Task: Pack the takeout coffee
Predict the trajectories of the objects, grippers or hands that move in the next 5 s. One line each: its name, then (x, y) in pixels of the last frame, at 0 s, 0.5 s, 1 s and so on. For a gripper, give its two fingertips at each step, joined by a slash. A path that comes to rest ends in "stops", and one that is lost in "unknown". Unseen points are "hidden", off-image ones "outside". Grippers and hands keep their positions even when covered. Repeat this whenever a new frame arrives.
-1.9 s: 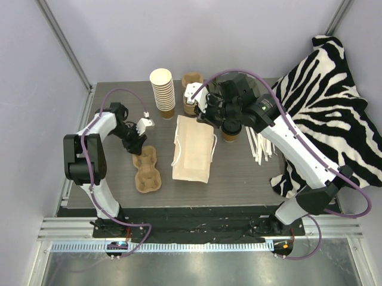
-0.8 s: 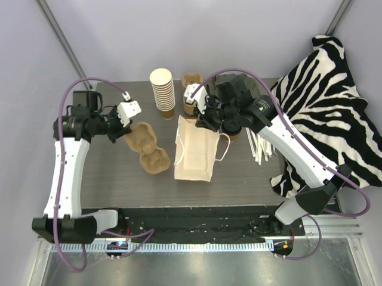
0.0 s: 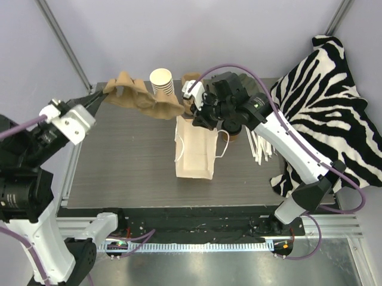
brown pulp cup carrier: (144, 98) (161, 128) (168, 106) (190, 116) (181, 116) (179, 124) (182, 138) (184, 153) (184, 157) (186, 163) (186, 166)
brown paper bag: (196, 148) (195, 145) (195, 144) (187, 148) (183, 148) (180, 150) (179, 154) (177, 158) (182, 162) (186, 168) (186, 169)
robot's left gripper: (109, 89)/(109, 89) (126, 113)/(126, 113) (131, 85)/(132, 86) (170, 96)/(170, 96) (165, 100)/(165, 101) (157, 113)/(157, 113) (174, 127)/(173, 127) (176, 144)/(176, 144) (180, 145)/(180, 145) (180, 147)/(180, 147) (180, 149)/(181, 150)
robot's right gripper: (194, 123)/(194, 123) (194, 118)/(194, 118) (194, 115)/(194, 115) (200, 113)/(200, 113) (199, 115)/(199, 115) (197, 116)/(197, 116) (192, 121)/(192, 121) (190, 128)/(190, 128) (188, 131)/(188, 131) (189, 135)/(189, 135) (187, 137)/(187, 137)

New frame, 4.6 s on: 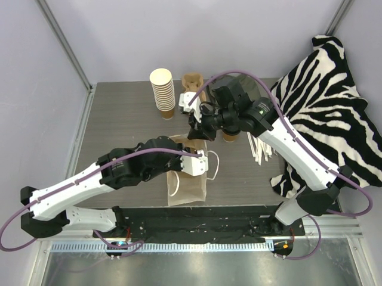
brown pulp cup carrier: (186, 164) (186, 167) (186, 166) (186, 167) (186, 171) (186, 178) hidden hidden hidden hidden hidden
brown paper bag: (187, 170) (185, 169) (185, 167) (186, 167) (185, 167) (183, 168) (183, 159) (182, 150) (189, 141) stops
robot's left gripper: (180, 147)/(180, 147) (180, 152)/(180, 152) (179, 154)/(179, 154) (180, 144)/(182, 158) (182, 136)/(185, 155) (175, 111)/(186, 139) (144, 105)/(164, 128) (134, 118)/(154, 133) (140, 117)/(158, 125) (151, 112)/(163, 130) (170, 105)/(177, 125)
robot's right gripper: (188, 136)/(188, 136) (187, 137)/(187, 137) (187, 138)/(187, 138) (187, 139)/(187, 139) (187, 134)/(187, 134) (192, 132)/(192, 132) (198, 126)/(198, 126) (207, 120)/(207, 120) (214, 126)/(215, 125) (214, 126)/(224, 120) (213, 117)/(224, 108)

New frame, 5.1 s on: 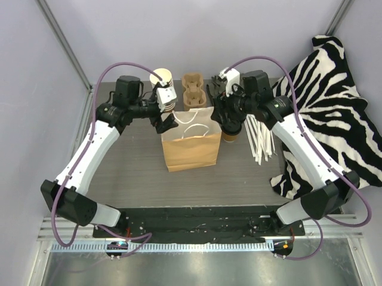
brown paper bag: (190, 139) (191, 139) (192, 140) (193, 142) (193, 143) (194, 145) stops
robot's left gripper: (172, 104)/(179, 125) (184, 96)/(188, 103) (190, 98)/(191, 98) (187, 111)/(188, 111) (187, 117)/(187, 117) (184, 110)/(191, 112) (175, 94)/(187, 98) (164, 92)/(173, 104) (175, 122)/(180, 139) (176, 113)/(181, 130) (177, 115)/(182, 131)
robot's right gripper: (212, 117)/(224, 108) (213, 118)/(220, 112) stops

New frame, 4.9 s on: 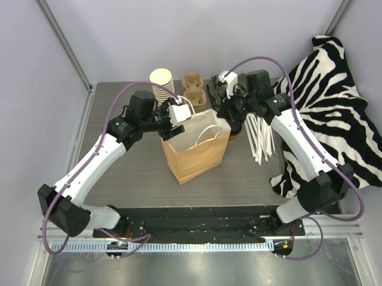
brown paper bag: (195, 146) (195, 147) (193, 145) (190, 145) (188, 144) stops
robot's left gripper: (177, 114)/(182, 130) (177, 119)/(181, 129) (179, 126)/(179, 127) stops
robot's right gripper: (218, 115)/(218, 115) (219, 115)/(219, 115) (219, 116)/(222, 113) (227, 114)/(242, 104) (228, 128)/(243, 120) (227, 129)/(242, 121) (226, 130)/(241, 120) (226, 131)/(239, 121) (227, 132)/(240, 122) (227, 128)/(240, 119) (229, 127)/(243, 119)

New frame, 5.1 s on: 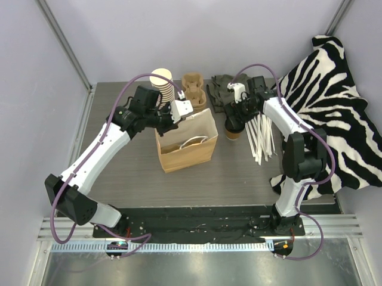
brown pulp cup carrier: (186, 151) (186, 152) (186, 153) (186, 154) (186, 154) (187, 156) (188, 153) (191, 147) (196, 151) (204, 158) (208, 164)
brown paper bag: (187, 141) (187, 141) (187, 141) (187, 142) (187, 142) (188, 143) (190, 146) (194, 142) (198, 144) (204, 149) (209, 155)
coffee cup with black lid: (233, 129) (233, 129) (234, 130) (234, 131) (236, 131) (235, 108) (234, 93) (226, 99) (217, 116) (217, 131) (220, 146)
robot's left gripper: (178, 126)/(178, 127) (178, 127)/(179, 127) (179, 126)/(179, 127) (179, 126)/(179, 127) (179, 126)/(179, 127) (180, 127)/(180, 128) (180, 129)/(181, 129) (181, 127)/(182, 128) (184, 128)/(185, 129) (192, 136)/(193, 136) (196, 142)/(197, 142)
robot's right gripper: (229, 127)/(242, 119) (229, 126)/(243, 118) (229, 125)/(242, 117) (229, 129)/(241, 120) (230, 129)/(242, 121) (231, 108)/(243, 98) (234, 92)/(248, 80) (228, 98)/(240, 85) (218, 117)/(230, 103) (214, 132)/(226, 119) (220, 149)/(233, 136)

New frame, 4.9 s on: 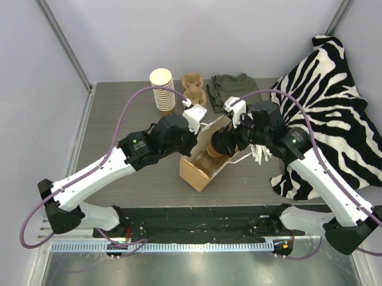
brown pulp cup carrier: (207, 163) (212, 167) (216, 169) (216, 170) (219, 169) (221, 170) (223, 172) (223, 173) (223, 173) stops
brown paper bag: (208, 154) (214, 161) (218, 165) (218, 166) (222, 166) (228, 167) (233, 170) (235, 170) (233, 169) (232, 164) (231, 164)
coffee cup with black lid: (219, 145) (225, 150) (232, 154) (233, 157) (230, 157) (231, 162) (232, 165) (229, 167) (226, 168) (223, 166) (223, 167)
robot's left gripper: (196, 141)/(197, 141) (202, 152)/(202, 153) (207, 155)/(207, 156) (207, 155)/(208, 156) (211, 151)/(212, 152) (217, 151)/(218, 152) (218, 152)/(219, 153) (220, 154)/(221, 155) (219, 153)/(220, 153) (217, 151)/(218, 152) (216, 149)/(216, 150)
robot's right gripper: (218, 146)/(230, 132) (224, 154)/(236, 140) (232, 159)/(243, 144) (239, 167)/(249, 150) (230, 162)/(242, 147) (229, 163)/(242, 149) (231, 169)/(243, 155) (230, 171)/(241, 157) (226, 172)/(236, 157) (223, 171)/(231, 156) (225, 174)/(232, 157)

